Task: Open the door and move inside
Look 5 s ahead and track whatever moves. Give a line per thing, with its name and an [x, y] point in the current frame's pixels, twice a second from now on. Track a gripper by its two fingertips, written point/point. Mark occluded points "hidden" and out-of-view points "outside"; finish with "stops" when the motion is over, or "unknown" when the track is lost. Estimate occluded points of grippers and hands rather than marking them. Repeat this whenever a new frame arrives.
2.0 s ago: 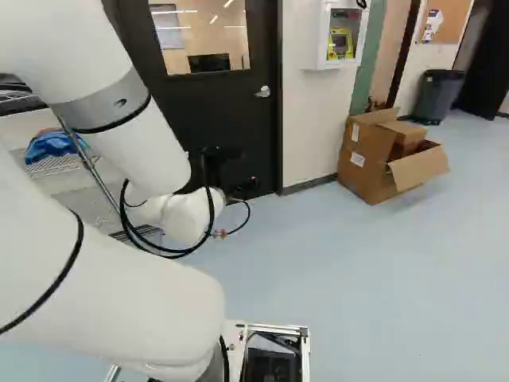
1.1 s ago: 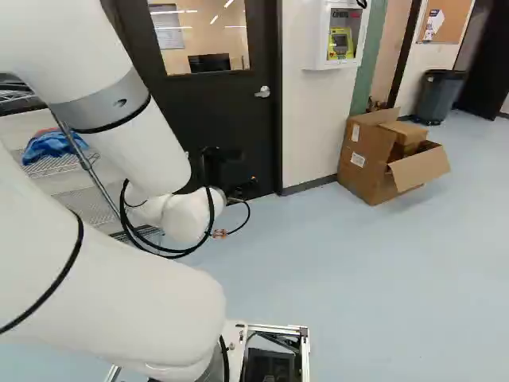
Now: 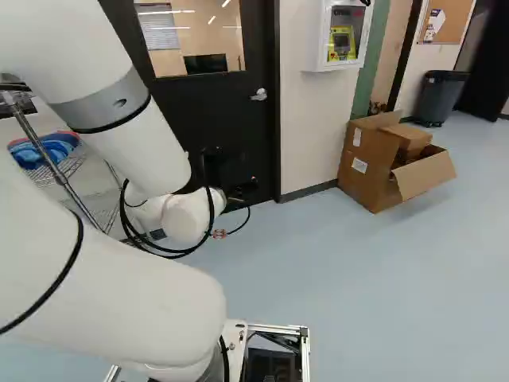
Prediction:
black door with window: [198, 98] [192, 101] [185, 105] [177, 108] [185, 112] [194, 117] [195, 121] [189, 125] [183, 129] stops
black robot gripper: [254, 180]/[258, 183] [254, 180]/[258, 183] [254, 180]/[258, 183] [254, 180]/[258, 183] [254, 180]/[258, 183] [254, 180]/[258, 183] [254, 180]/[258, 183] [254, 180]/[258, 183] [255, 180]/[258, 183] [256, 175]/[259, 178] [256, 163]/[259, 166]

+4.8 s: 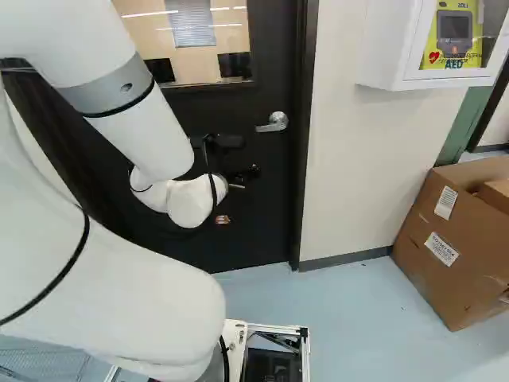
black robot gripper: [256, 168]/[259, 171] [256, 155]/[259, 159] [256, 144]/[259, 147] [256, 132]/[260, 135] [258, 122]/[261, 126] [259, 120]/[262, 124] [260, 127]/[263, 130] [260, 137]/[263, 140] [260, 144]/[263, 147] [262, 149]/[265, 152] [265, 146]/[268, 150]

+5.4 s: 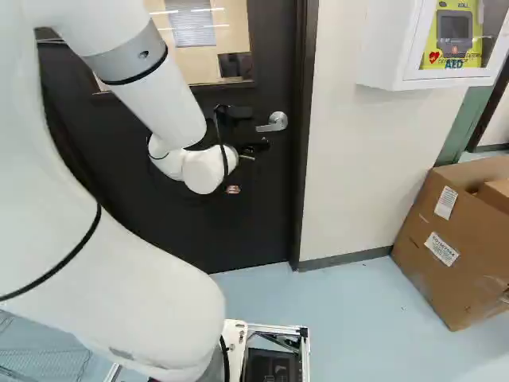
black robot gripper: [266, 141]/[269, 144] [266, 133]/[269, 136] [270, 126]/[273, 129] [272, 122]/[275, 125] [272, 127]/[275, 130] [272, 135]/[275, 138] [273, 141]/[276, 145] [276, 144]/[279, 147] [277, 141]/[280, 144] [274, 137]/[277, 140] [270, 133]/[273, 136]

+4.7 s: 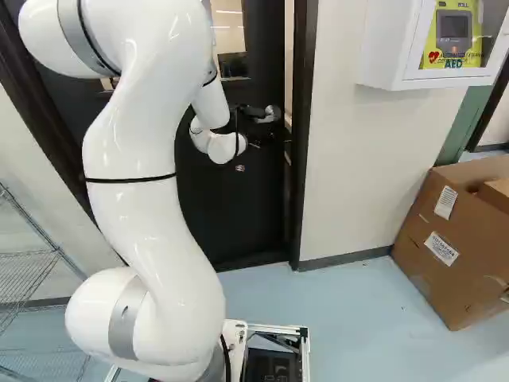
black door with window: [182, 125] [181, 123] [180, 122] [179, 121] [179, 121] [179, 121] [178, 120] [174, 118] [170, 117] stops
black robot gripper: [273, 135]/[276, 138] [268, 131]/[271, 135] [263, 130]/[266, 133] [261, 130]/[264, 133] [249, 134]/[253, 137] [237, 135]/[241, 138] [228, 133]/[231, 135] [221, 131]/[224, 134] [217, 131]/[221, 133] [219, 132]/[222, 134] [222, 134]/[225, 137]

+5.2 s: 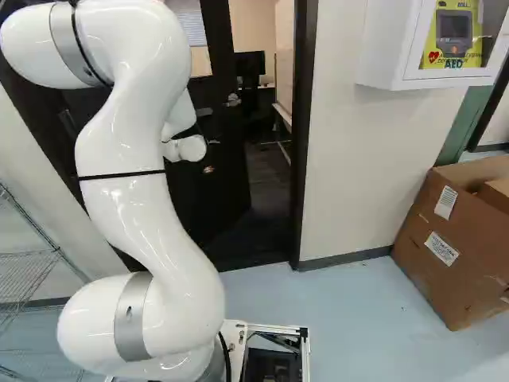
black door with window: [167, 115] [167, 115] [167, 115] [167, 115] [167, 115] [167, 115] [167, 115] [167, 115] [168, 115] [177, 117] [193, 119]
black robot gripper: [223, 135]/[226, 138] [228, 139]/[231, 142] [235, 144]/[239, 146] [244, 149]/[247, 152] [252, 155]/[255, 159] [261, 160]/[264, 163] [267, 164]/[269, 168] [271, 166]/[273, 170] stops

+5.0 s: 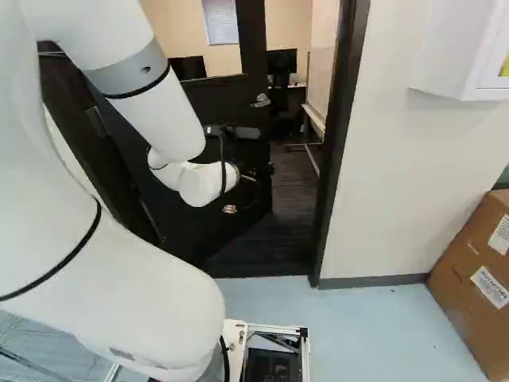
black door with window: [193, 119] [214, 123] [225, 126] [231, 129] [231, 131] [231, 133] [231, 134] [231, 134] [225, 132] [218, 131] [213, 129]
black robot gripper: [271, 166]/[274, 170] [271, 166]/[274, 170] [271, 166]/[274, 170] [271, 166]/[274, 170] [271, 165]/[273, 169] [271, 164]/[273, 168] [269, 162]/[271, 165] [266, 158]/[269, 161] [262, 153]/[264, 156] [258, 149]/[261, 153] [255, 146]/[258, 149]

